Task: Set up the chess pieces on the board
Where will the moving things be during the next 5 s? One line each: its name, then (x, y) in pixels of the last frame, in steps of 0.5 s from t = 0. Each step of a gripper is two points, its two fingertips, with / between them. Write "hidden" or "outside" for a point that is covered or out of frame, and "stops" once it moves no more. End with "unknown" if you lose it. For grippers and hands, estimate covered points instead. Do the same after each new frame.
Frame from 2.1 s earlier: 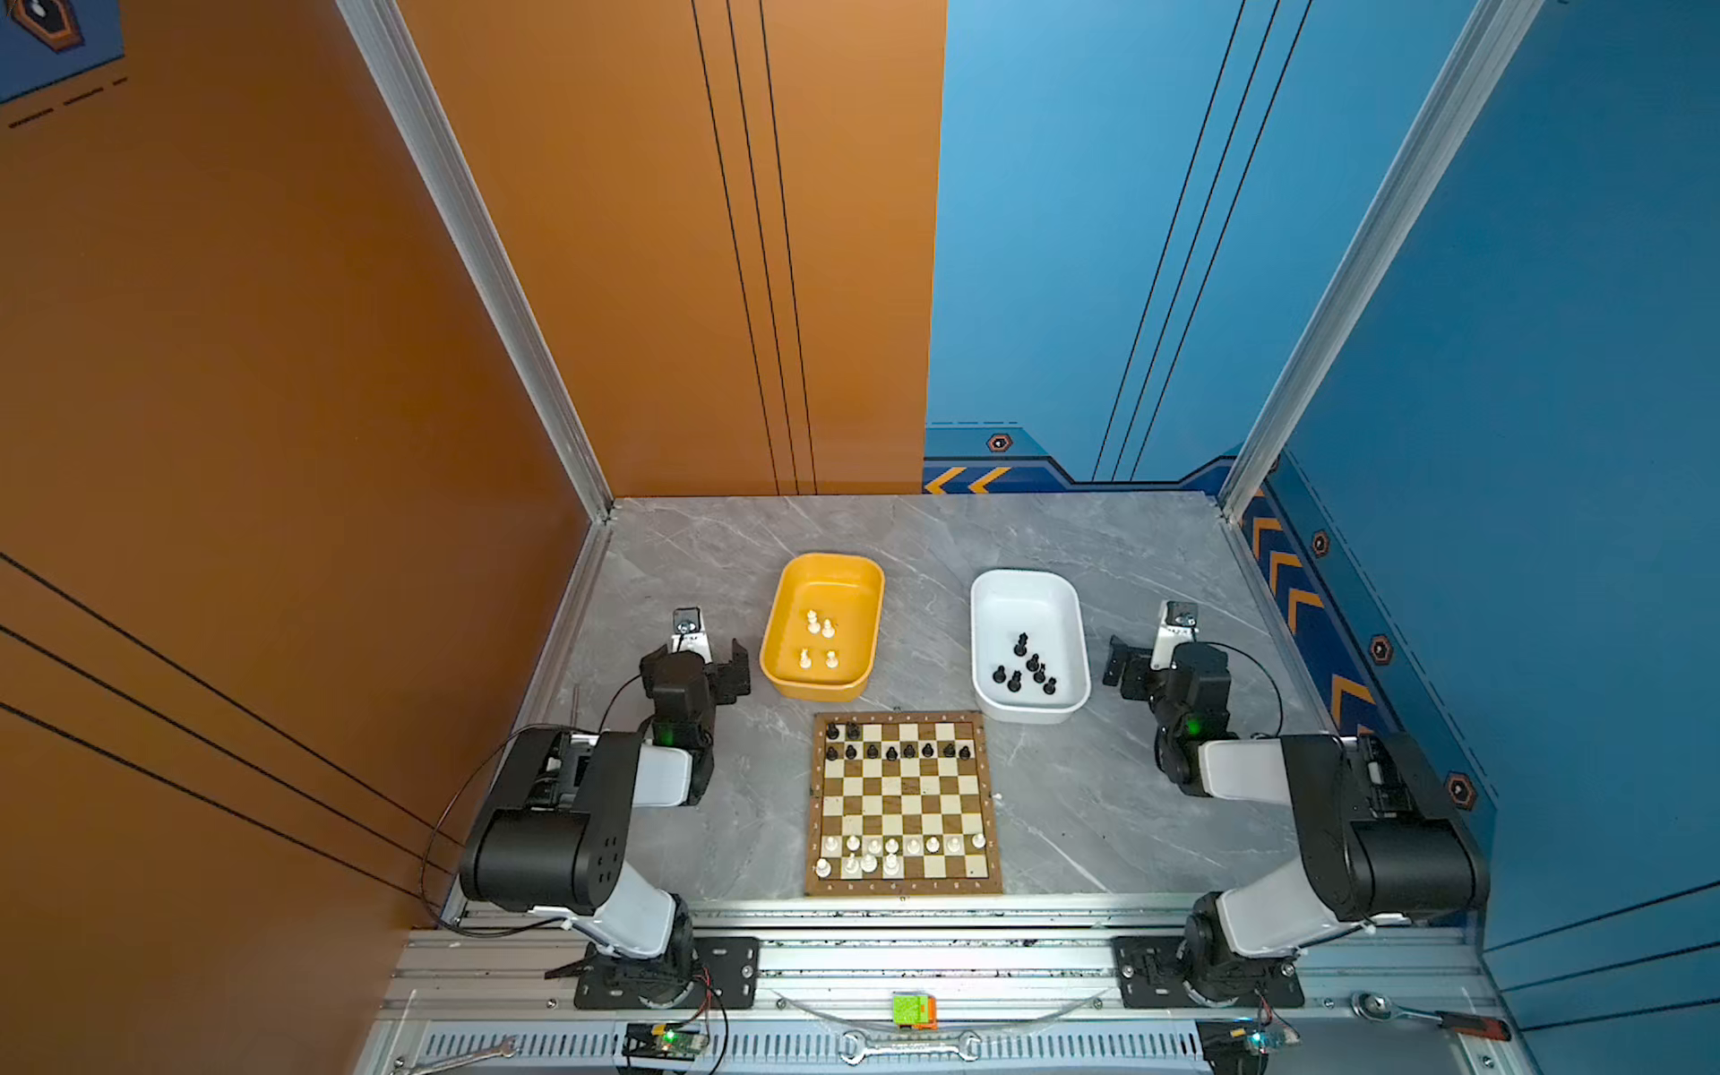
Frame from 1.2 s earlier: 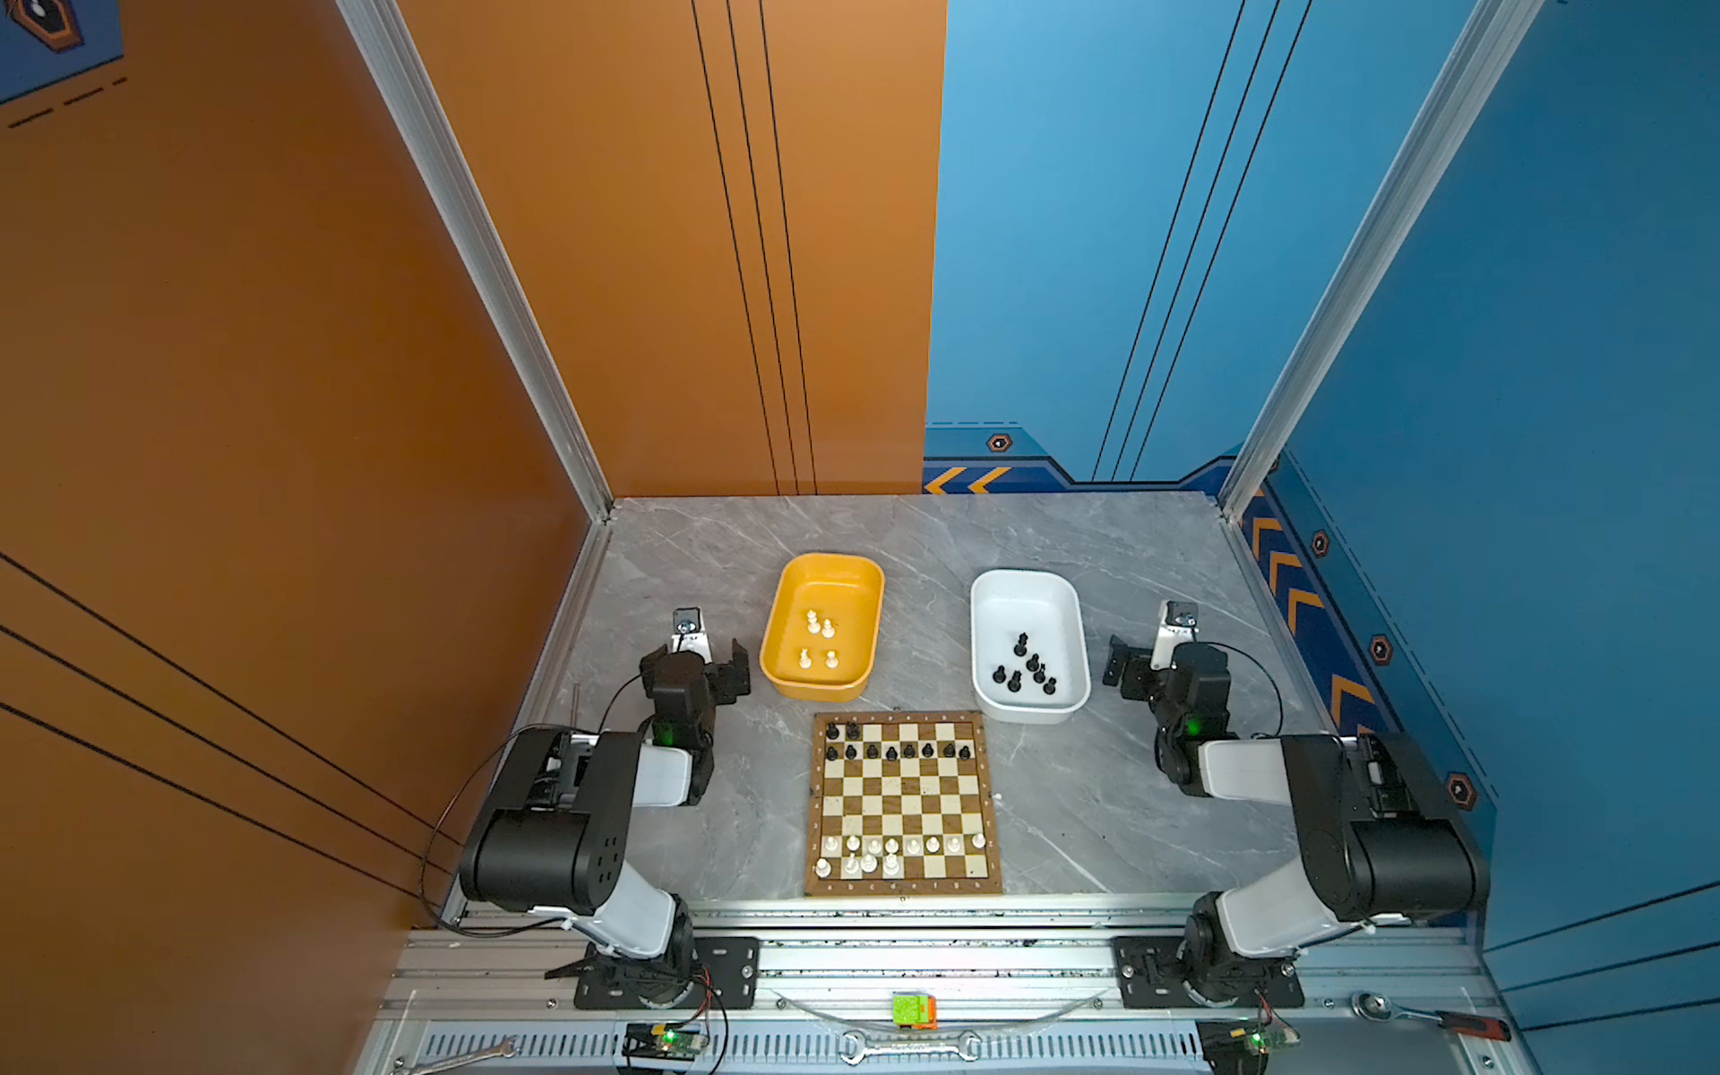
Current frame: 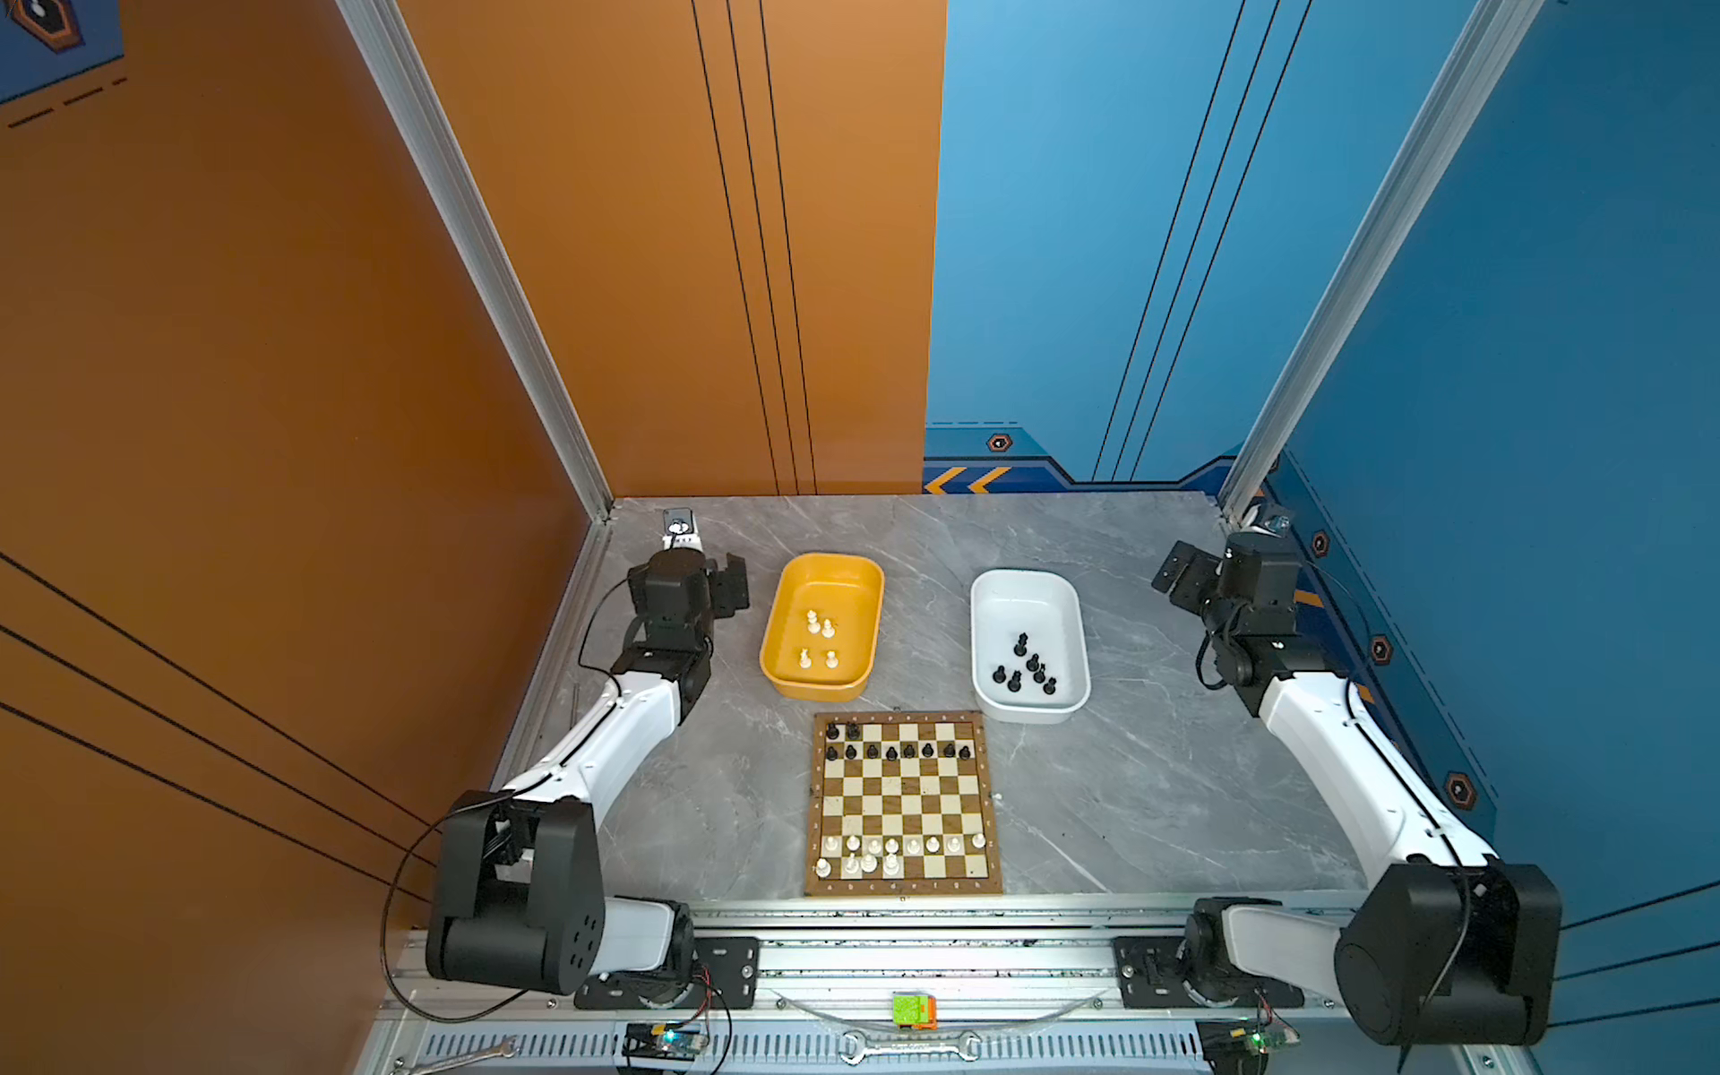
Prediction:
tall black chess piece: (1021, 645) (1021, 645) (1021, 645) (1021, 645) (1021, 645) (1021, 645) (1021, 645) (1014, 630) (963, 653) (924, 693) (918, 714)
robot's left gripper: (663, 565)/(731, 559) (790, 551)/(857, 566) (800, 562)/(867, 577) (805, 558)/(872, 573) (810, 556)/(875, 572) (810, 559)/(875, 575) (806, 564)/(871, 580) (763, 573)/(831, 585) (709, 638)/(782, 641) (700, 657)/(774, 656) (702, 665)/(776, 664)
robot's right gripper: (1174, 552)/(1243, 582) (1080, 584)/(1127, 589) (1030, 624)/(1061, 623) (1016, 631)/(1041, 630) (1017, 635)/(1035, 636) (1019, 636)/(1031, 636) (1020, 639)/(1027, 639) (1009, 621)/(1017, 620) (963, 644)/(971, 642) (921, 690)/(929, 686) (916, 715)/(923, 711)

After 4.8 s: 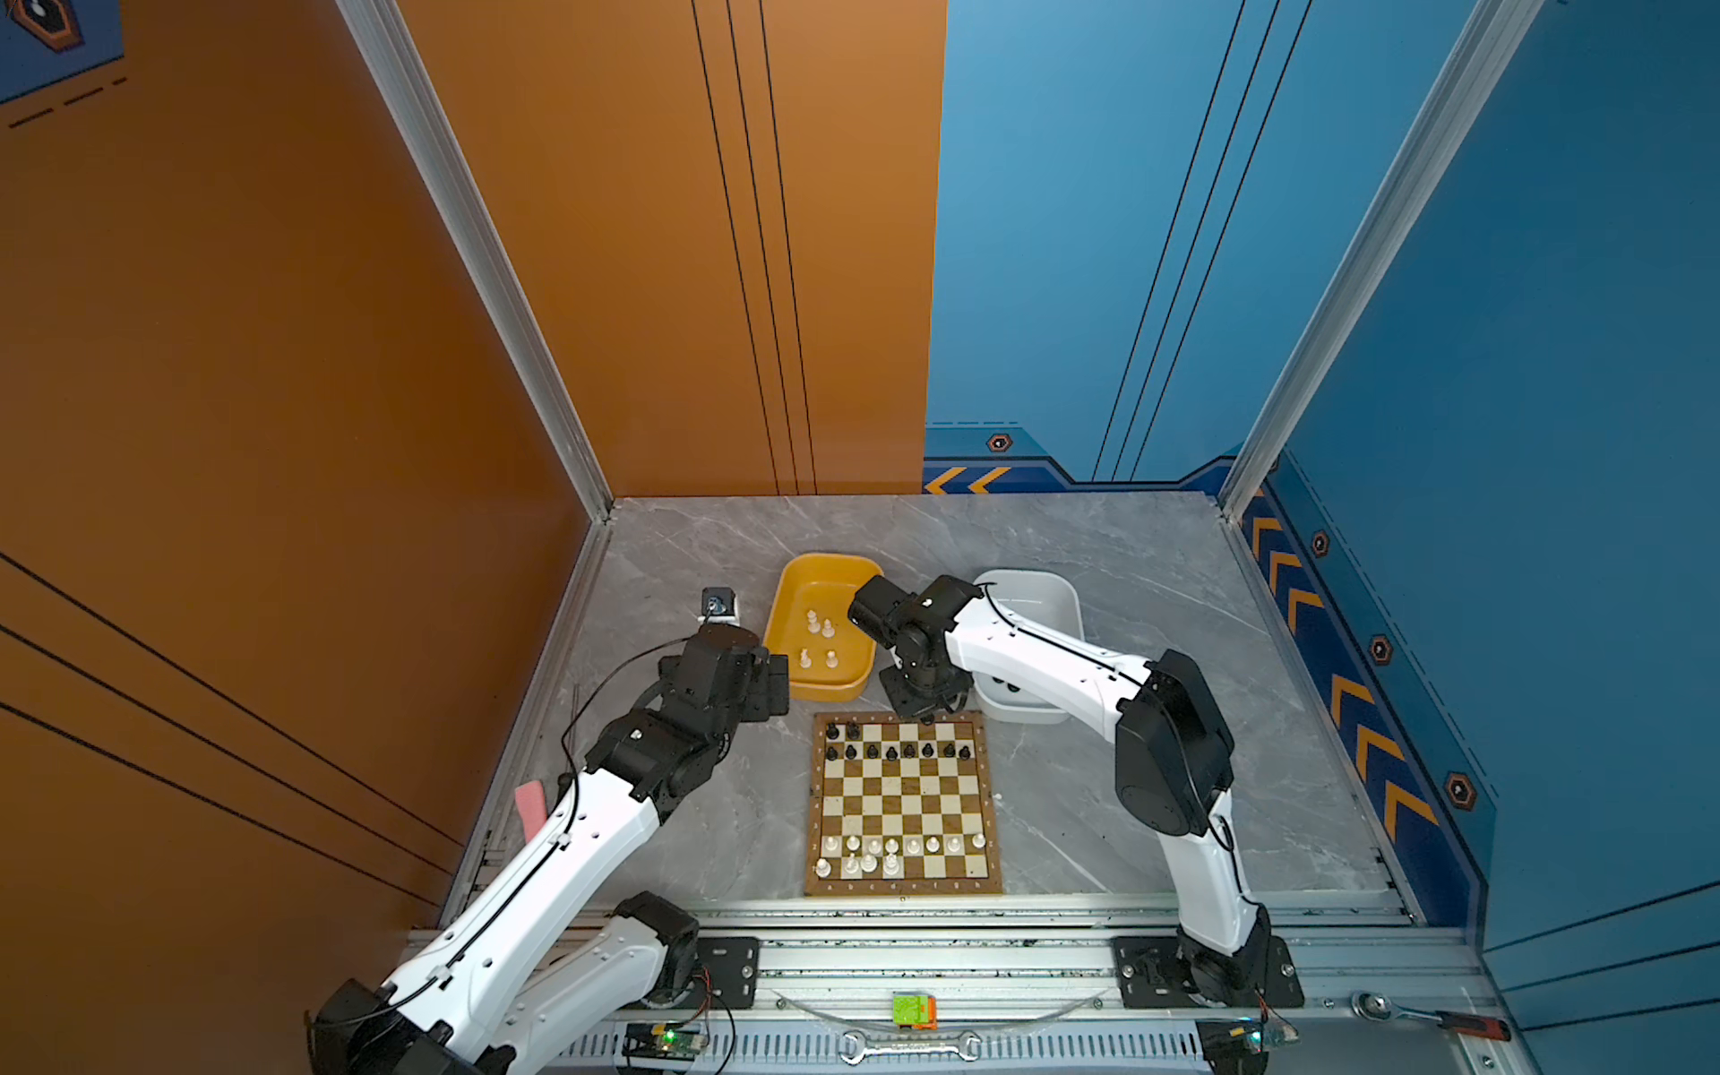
robot's left gripper: (702, 664)/(775, 663) (702, 667)/(775, 665) (702, 669)/(775, 666) (697, 668)/(772, 665) (696, 673)/(770, 669) (693, 673)/(768, 668) (692, 675)/(767, 670) (693, 676)/(768, 671) (718, 663)/(790, 663) (804, 607)/(871, 619) (880, 576)/(942, 596)
robot's right gripper: (919, 707)/(927, 703) (913, 719)/(921, 716) (909, 718)/(917, 715) (910, 721)/(918, 718) (910, 722)/(918, 719) (903, 717)/(911, 714) (901, 718)/(912, 713) (895, 720)/(919, 710) (908, 674)/(938, 666) (987, 614)/(1016, 614) (1028, 630)/(1048, 630)

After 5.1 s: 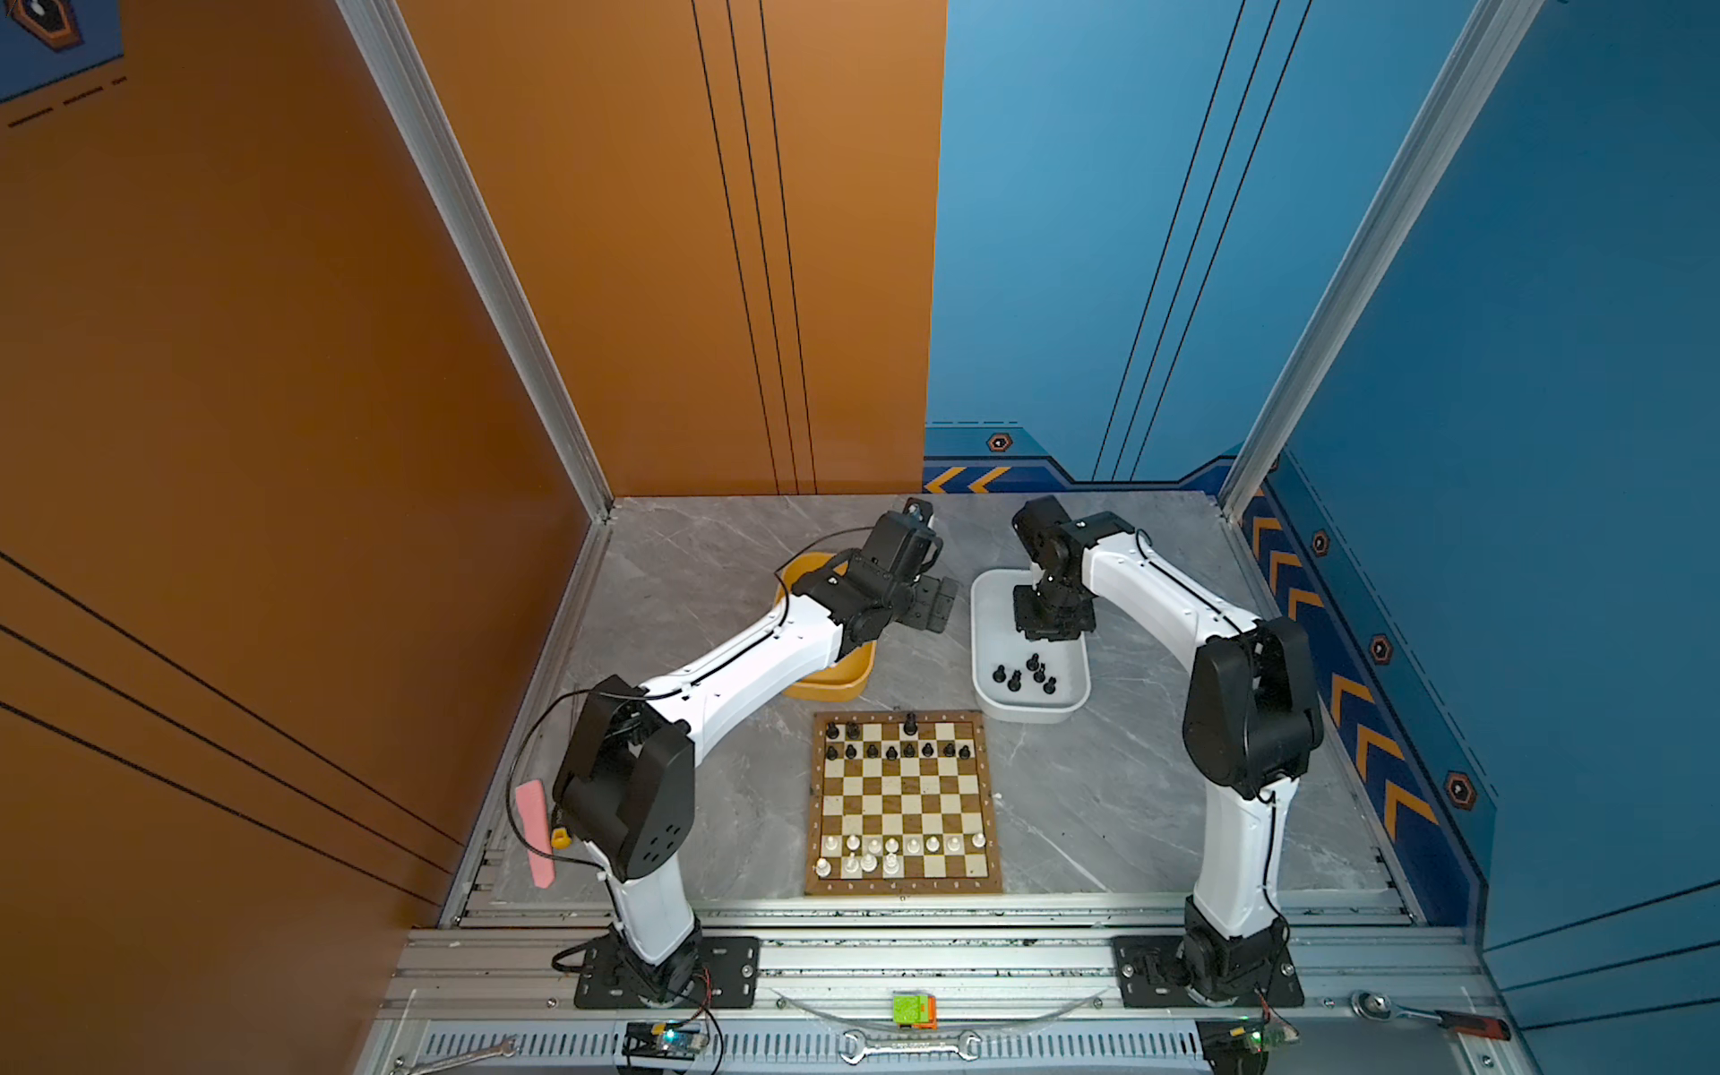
black chess bishop: (1035, 661) (1035, 661) (1035, 661) (1035, 661) (1025, 645) (1003, 619) (909, 667) (883, 707) (884, 723) stops
robot's left gripper: (884, 574)/(946, 595) (885, 578)/(946, 599) (881, 577)/(942, 598) (879, 581)/(939, 602) (862, 577)/(924, 597) (793, 608)/(864, 620) (734, 696)/(806, 703) (722, 705)/(795, 709) stops
robot's right gripper: (1031, 637)/(1049, 637) (1027, 654)/(1044, 654) (1030, 655)/(1046, 656) (1030, 661)/(1039, 661) (1026, 641)/(1032, 641) (1006, 619)/(1012, 619) (915, 662)/(921, 660) (889, 709)/(895, 707) (889, 721)/(895, 718) stops

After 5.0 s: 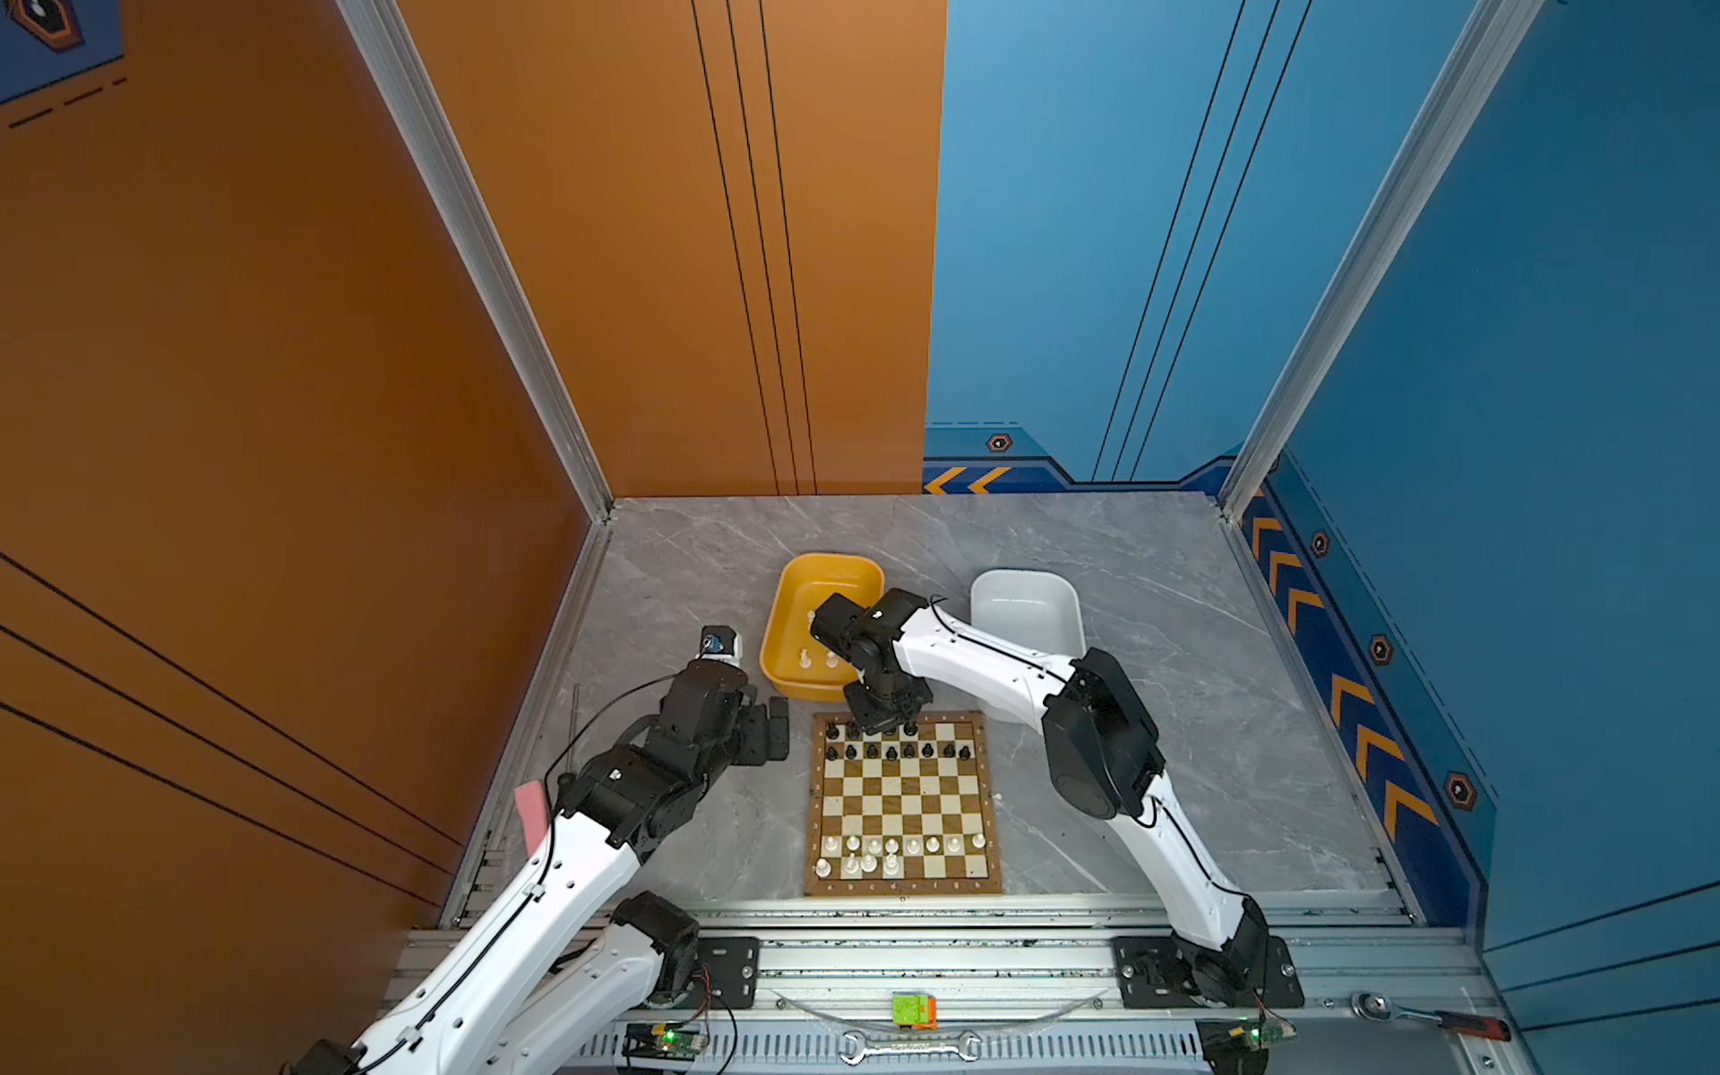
robot's left gripper: (711, 706)/(783, 707) (710, 705)/(782, 706) (711, 704)/(783, 705) (760, 645)/(829, 650) (890, 591)/(954, 610) (898, 597)/(961, 617) (880, 597)/(943, 616) (868, 598)/(931, 617) (850, 616)/(914, 634) (762, 672)/(830, 676) (720, 698)/(789, 688)
robot's right gripper: (886, 725)/(892, 722) (880, 727)/(897, 721) (869, 693)/(889, 686) (932, 623)/(953, 620) (1018, 633)/(1036, 633) (1012, 665)/(1030, 664) (1009, 667)/(1025, 666) (1008, 675)/(1023, 674) (994, 661)/(1014, 659) (913, 646)/(931, 641) (882, 695)/(897, 687)

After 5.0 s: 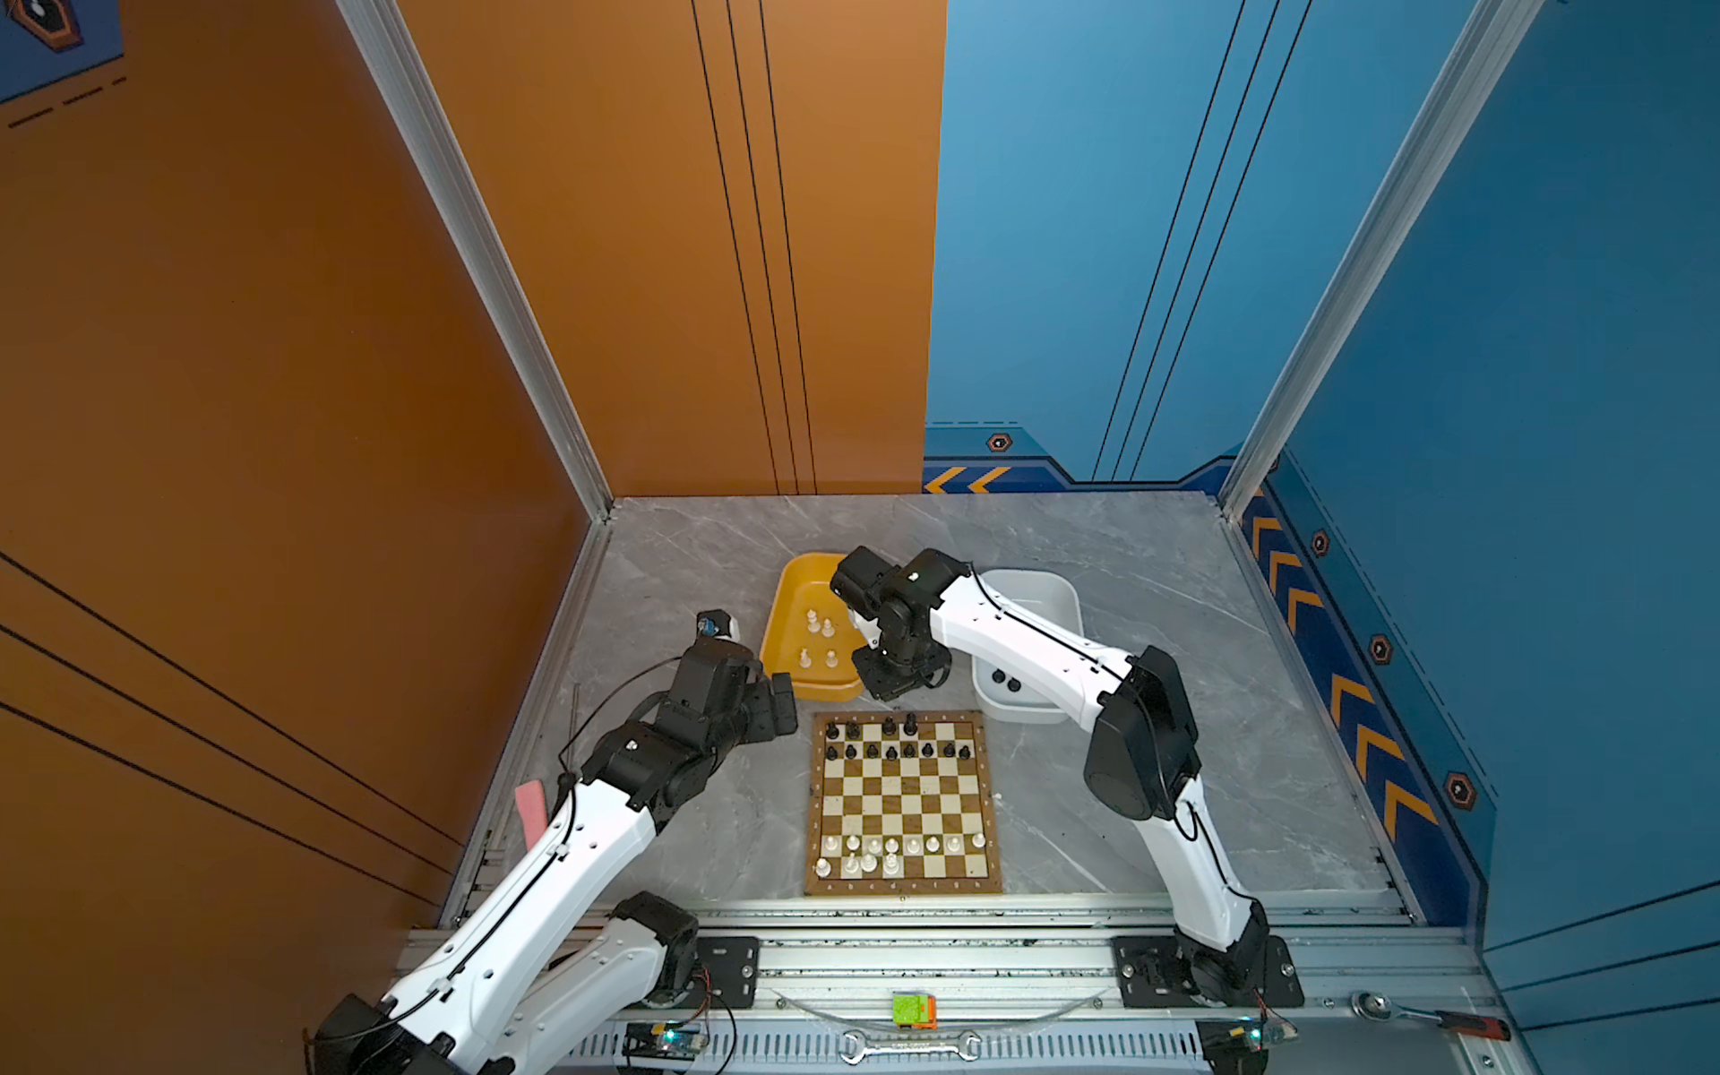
robot's left gripper: (720, 698)/(789, 689) (719, 705)/(788, 695) (717, 707)/(786, 698) (716, 709)/(785, 699) (714, 710)/(783, 700) (711, 712)/(781, 701) (706, 714)/(775, 702) (708, 715)/(777, 703) (728, 684)/(795, 674) (869, 602)/(934, 614) (893, 593)/(956, 609)
robot's right gripper: (881, 695)/(897, 688) (887, 719)/(900, 713) (886, 724)/(899, 717) (887, 728)/(894, 725) (882, 726)/(887, 724) (873, 728)/(878, 726) (869, 731)/(877, 727) (867, 721)/(882, 714) (901, 658)/(919, 652) (1012, 637)/(1030, 635) (1008, 666)/(1024, 664)

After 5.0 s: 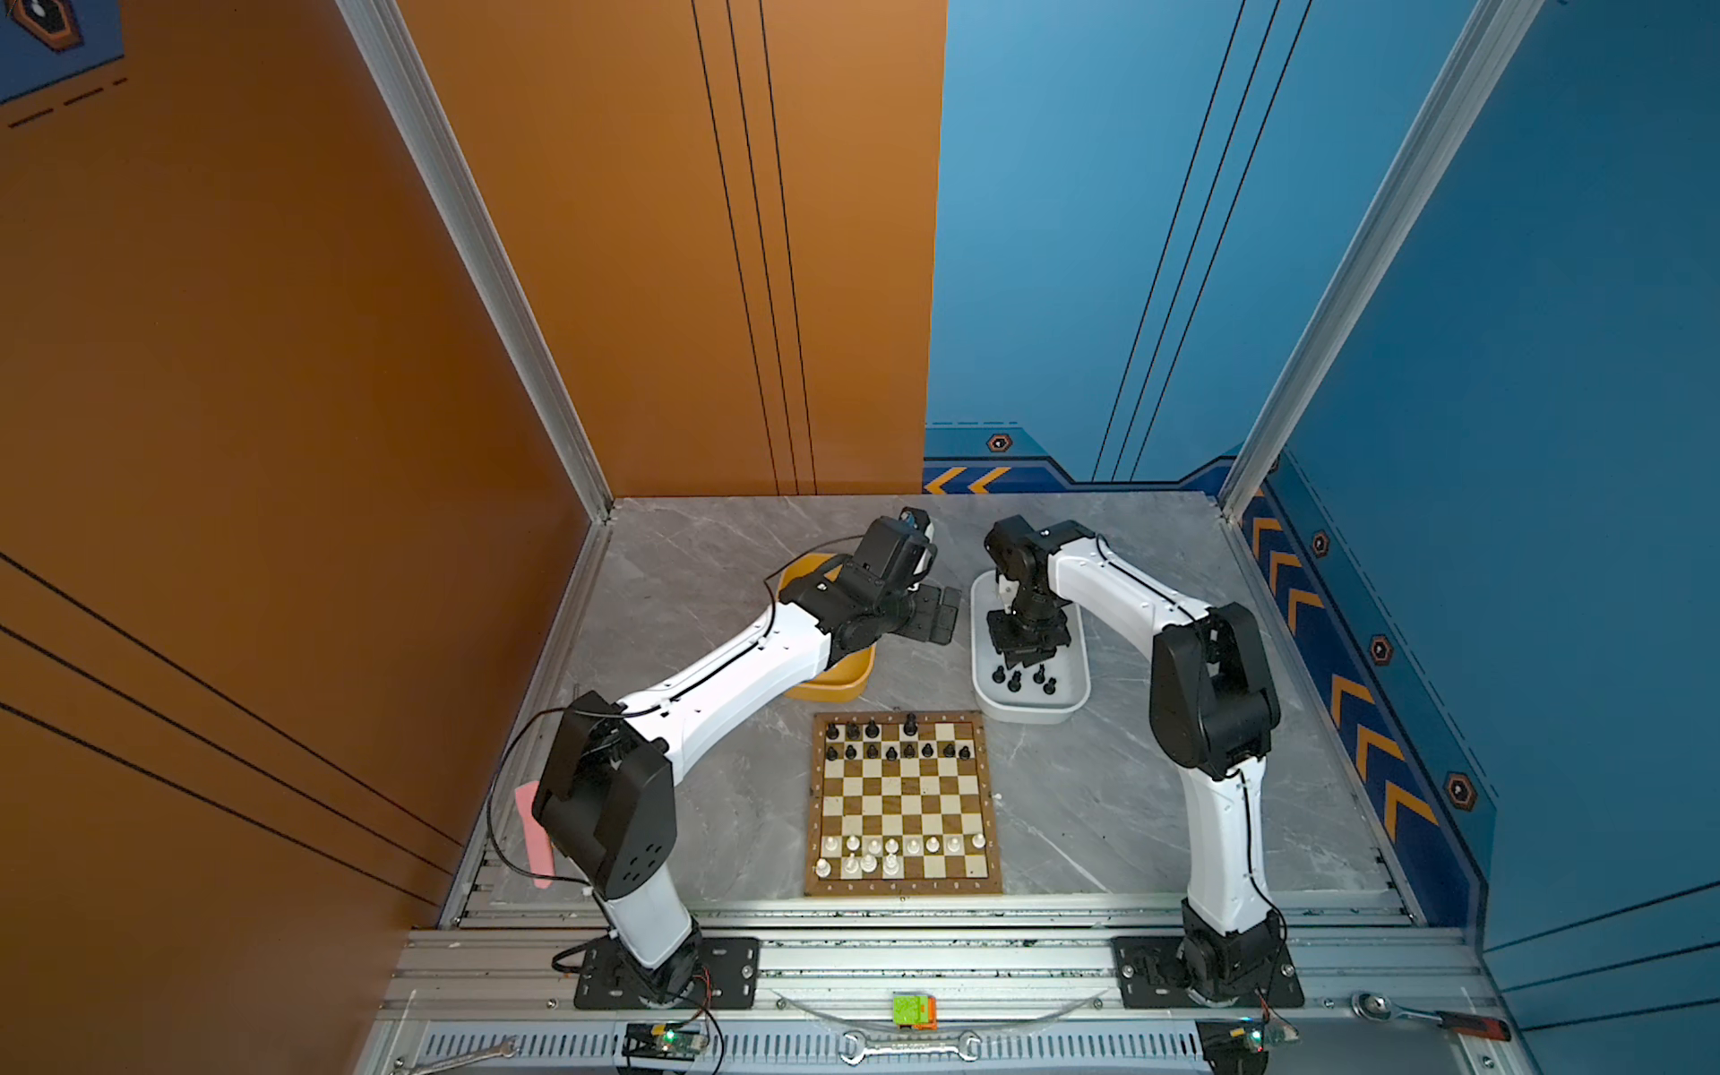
black chess piece: (1016, 680) (1016, 671) (1016, 661) (949, 648) (887, 707) (881, 718) stops
robot's left gripper: (893, 593)/(956, 609) (895, 595)/(957, 612) (881, 603)/(943, 619) (788, 659)/(855, 669) (746, 703)/(816, 705) (735, 710)/(805, 709) stops
robot's right gripper: (1008, 666)/(1024, 664) (1012, 673)/(1022, 673) (1014, 655)/(1021, 654) (946, 641)/(953, 639) (890, 702)/(896, 699) (888, 716)/(894, 712) (890, 725)/(895, 721) (894, 718)/(900, 714) (888, 719)/(894, 715) (883, 721)/(894, 715) (869, 705)/(886, 696)

